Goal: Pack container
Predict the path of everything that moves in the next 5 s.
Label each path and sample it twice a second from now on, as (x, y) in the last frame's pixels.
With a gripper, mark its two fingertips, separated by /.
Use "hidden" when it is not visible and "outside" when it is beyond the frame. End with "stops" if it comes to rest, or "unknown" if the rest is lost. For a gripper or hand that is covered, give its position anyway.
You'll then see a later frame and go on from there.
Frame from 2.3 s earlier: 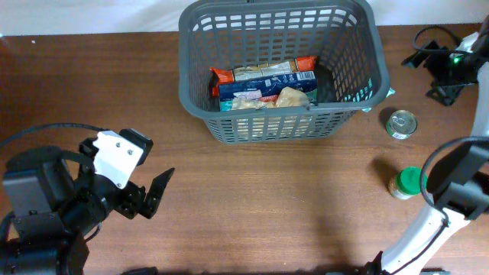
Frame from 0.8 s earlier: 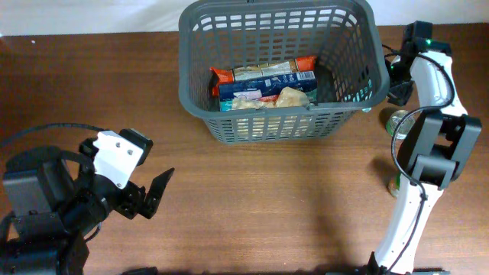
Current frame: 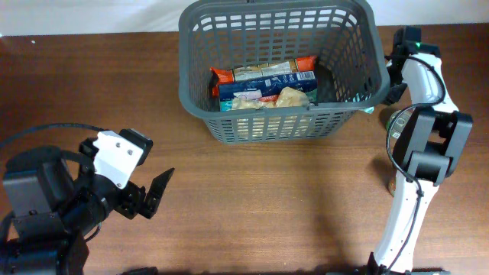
teal packet: (368, 96) (387, 84) (405, 49) (351, 37) (337, 68) (327, 91) stops
robot's right gripper: (362, 90)/(375, 99) (394, 72)/(396, 73) (435, 16)/(435, 17) (349, 25)/(349, 25) (342, 48)/(342, 48) (327, 45)/(367, 45) (361, 29)/(412, 28) (415, 136)/(465, 157) (407, 176)/(441, 207) (399, 164)/(427, 194) (393, 163)/(420, 191)

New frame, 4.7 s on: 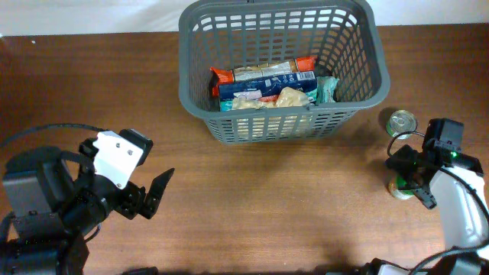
jar with green lid: (407, 183) (406, 183) (402, 180) (412, 161) (427, 139) (442, 116) (356, 79) hidden hidden hidden hidden
robot's right gripper: (395, 166)/(423, 195) (391, 163)/(418, 191) (391, 169)/(411, 189) (392, 170)/(409, 187) (392, 170)/(408, 187) (434, 92)/(453, 112) (337, 27)/(362, 37) (316, 58)/(340, 64) (326, 36)/(370, 44) (485, 28)/outside (414, 92)/(446, 114)

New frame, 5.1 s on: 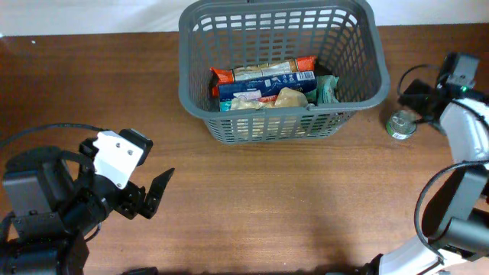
robot's right gripper: (408, 99)/(439, 120) (391, 108)/(422, 126) (386, 116)/(416, 133) (385, 115)/(415, 132) (384, 115)/(413, 132) (388, 118)/(409, 130) (389, 118)/(409, 129) (390, 119)/(409, 130) (421, 76)/(443, 89) (392, 4)/(422, 14) (319, 38)/(345, 42)

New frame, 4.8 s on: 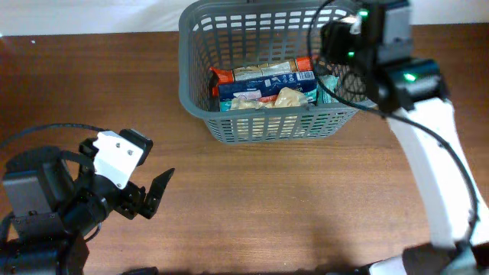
small tin can: hidden (320, 81) (318, 100) stops
robot's left gripper: (127, 144)/(172, 170) (127, 144)/(172, 171) (127, 144)/(172, 170) (127, 144)/(172, 170) (127, 144)/(172, 170) (127, 144)/(172, 170) (127, 144)/(172, 170) (127, 144)/(172, 170) (127, 144)/(172, 171) (117, 145)/(167, 166) (122, 190)/(165, 188)
robot's right gripper: (326, 33)/(353, 37) (314, 43)/(355, 47) (394, 77)/(454, 89) (386, 189)/(435, 205) (381, 191)/(428, 207) (346, 180)/(391, 170) (329, 180)/(369, 168) (324, 183)/(362, 171) stops

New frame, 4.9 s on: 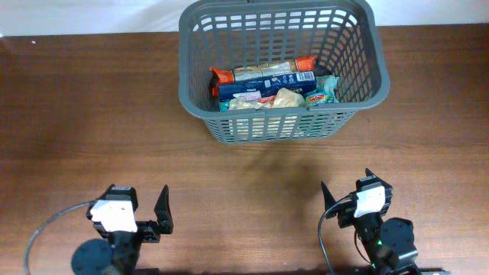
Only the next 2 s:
robot's left gripper: (120, 186)/(166, 187) (135, 188)/(174, 186) (146, 188)/(184, 188) stops

